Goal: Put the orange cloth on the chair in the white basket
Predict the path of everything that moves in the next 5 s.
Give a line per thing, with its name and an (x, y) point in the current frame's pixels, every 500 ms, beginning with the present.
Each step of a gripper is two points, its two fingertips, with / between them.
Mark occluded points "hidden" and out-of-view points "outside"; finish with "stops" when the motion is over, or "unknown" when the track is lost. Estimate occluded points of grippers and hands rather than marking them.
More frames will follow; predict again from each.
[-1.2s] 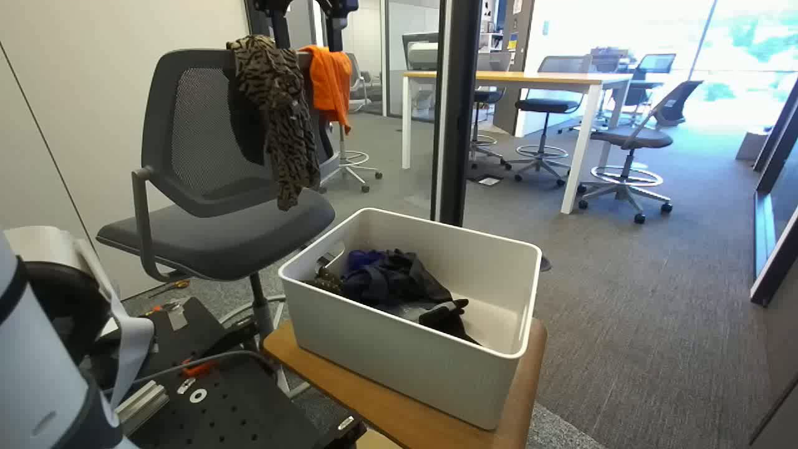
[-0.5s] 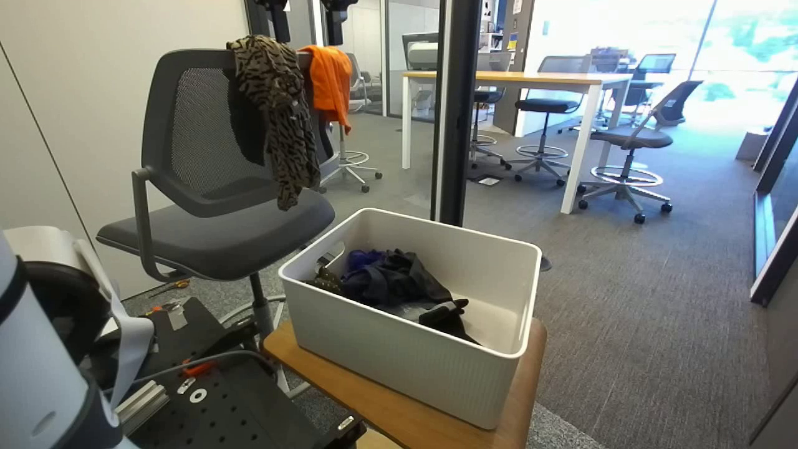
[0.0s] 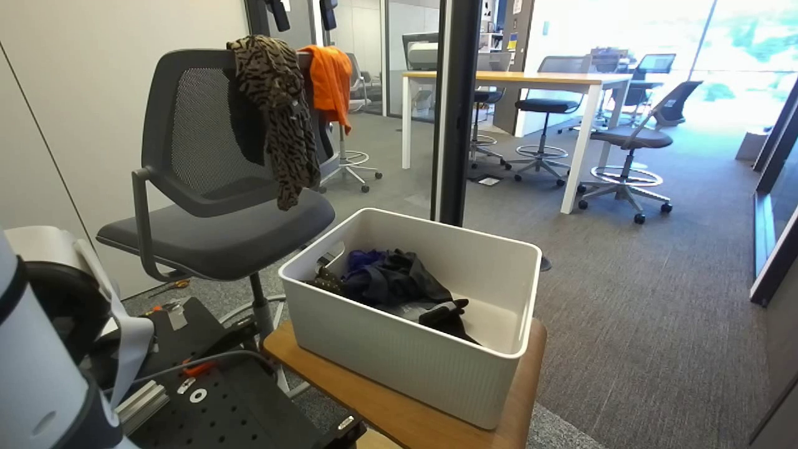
orange cloth: (328, 84) (328, 84) (328, 84) (328, 84) (329, 80) (333, 67) (338, 54) (349, 47) (375, 53) (397, 75) (423, 133)
gripper: (330, 27)/(287, 30) (332, 26)/(297, 26) (347, 35)/(315, 33) (334, 51)/(304, 43) (332, 56)/(313, 51) (328, 55)/(319, 53) (331, 41)/(328, 41) (354, 4)/(352, 3) outside (399, 16)/(397, 16) (427, 90)/(425, 90)

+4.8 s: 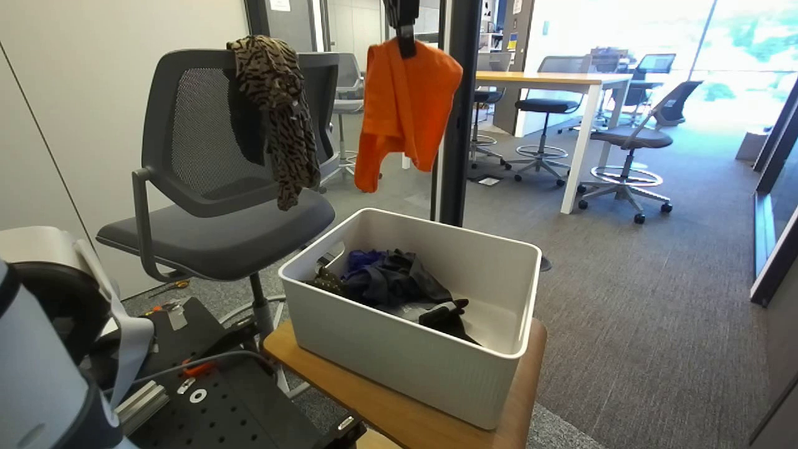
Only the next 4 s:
orange cloth: (405, 106) (448, 174) (467, 219) (456, 256) (452, 270) (456, 273) (483, 301) stops
gripper: (411, 57)/(410, 57) (453, 132)/(451, 131) (473, 181)/(471, 179) (461, 225)/(460, 223) (457, 246)/(456, 244) (461, 239)/(457, 228) (462, 189)/(442, 171) (419, 91)/(380, 93) (392, 60)/(336, 67)

